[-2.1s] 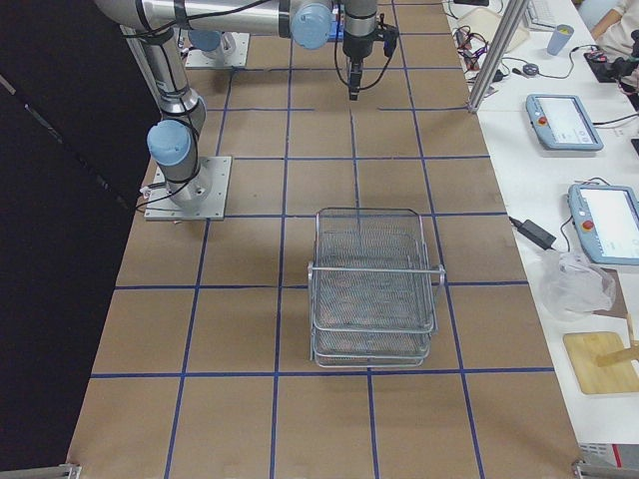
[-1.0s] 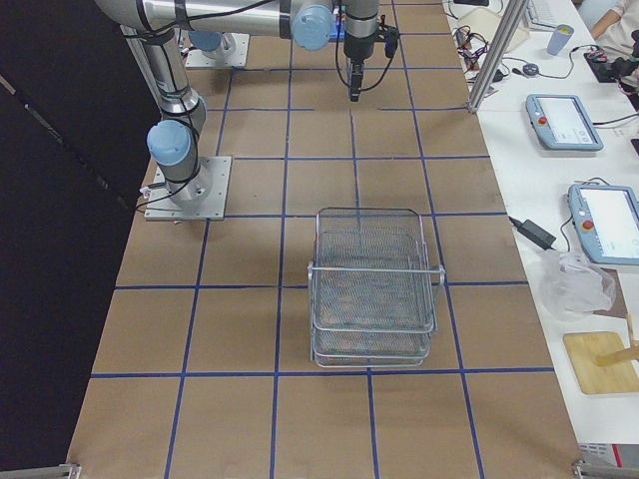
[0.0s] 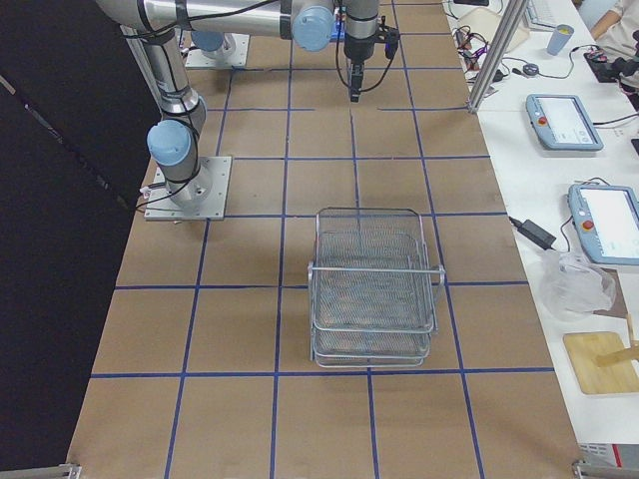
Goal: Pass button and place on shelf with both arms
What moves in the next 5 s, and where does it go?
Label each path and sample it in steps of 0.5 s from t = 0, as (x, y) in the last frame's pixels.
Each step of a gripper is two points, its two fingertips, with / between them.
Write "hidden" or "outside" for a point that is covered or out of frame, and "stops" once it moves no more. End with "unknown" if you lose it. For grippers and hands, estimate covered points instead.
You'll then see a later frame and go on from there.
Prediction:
robot's left gripper: outside outside outside outside (339, 6)/(358, 8) (343, 12)/(361, 14) (342, 14)/(359, 17) (342, 17)/(355, 20) (342, 19)/(350, 21) (343, 16)/(351, 18) (352, 24)/(360, 24)

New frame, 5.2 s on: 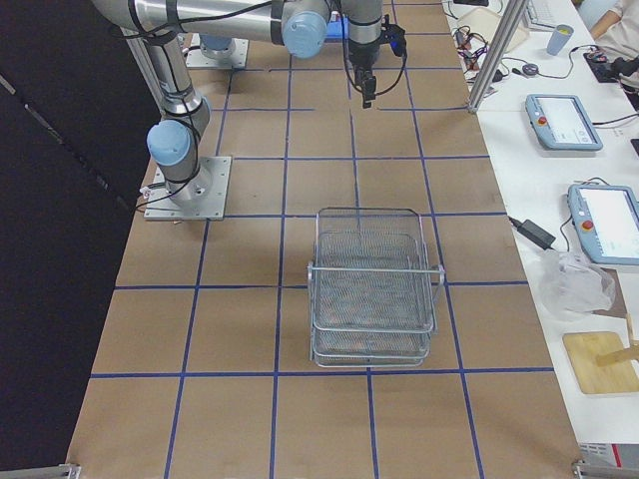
robot's left gripper: (354, 29)/(364, 29) (353, 41)/(363, 40) (349, 51)/(360, 51) (350, 49)/(361, 48) (348, 47)/(359, 46) (347, 43)/(359, 43) (347, 41)/(359, 41) (348, 40)/(359, 40) stops
robot's right gripper: (359, 86)/(366, 107) (362, 93)/(374, 116) (352, 71)/(375, 91) (330, 70)/(360, 78) (322, 55)/(352, 53) (330, 47)/(360, 40) (329, 38)/(358, 36) (333, 37)/(362, 34) (337, 34)/(363, 32) (342, 35)/(360, 33) (346, 33)/(357, 32)

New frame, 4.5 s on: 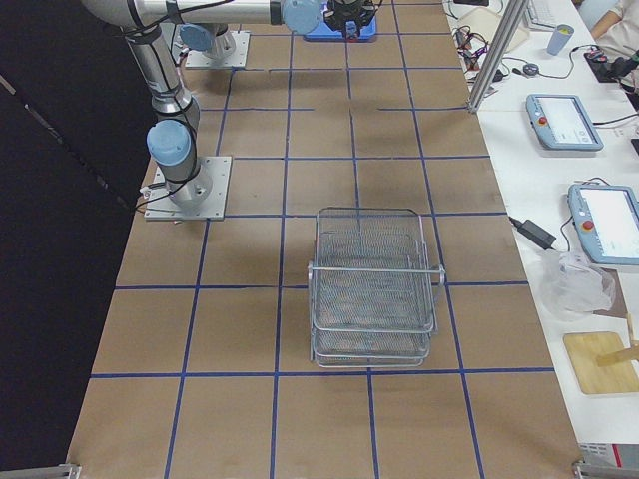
red-capped push button: (351, 32) (351, 31) (355, 40) (366, 69) (369, 108) (361, 160) (354, 213) (354, 232) (358, 238) (360, 242) (360, 242)
robot's left gripper: (347, 37)/(359, 37) (347, 36)/(359, 36) (343, 32)/(364, 33) (346, 24)/(372, 22) (357, 19)/(381, 13) (343, 4)/(359, 9) outside outside outside stops
robot's right gripper: (343, 35)/(359, 33) (346, 33)/(357, 32) (346, 33)/(357, 32) (352, 50)/(362, 49) (372, 118)/(383, 119) (356, 201)/(369, 203) (344, 227)/(357, 230) (342, 231)/(363, 237) (341, 224)/(376, 233) (366, 167)/(400, 175) (384, 101)/(411, 113)

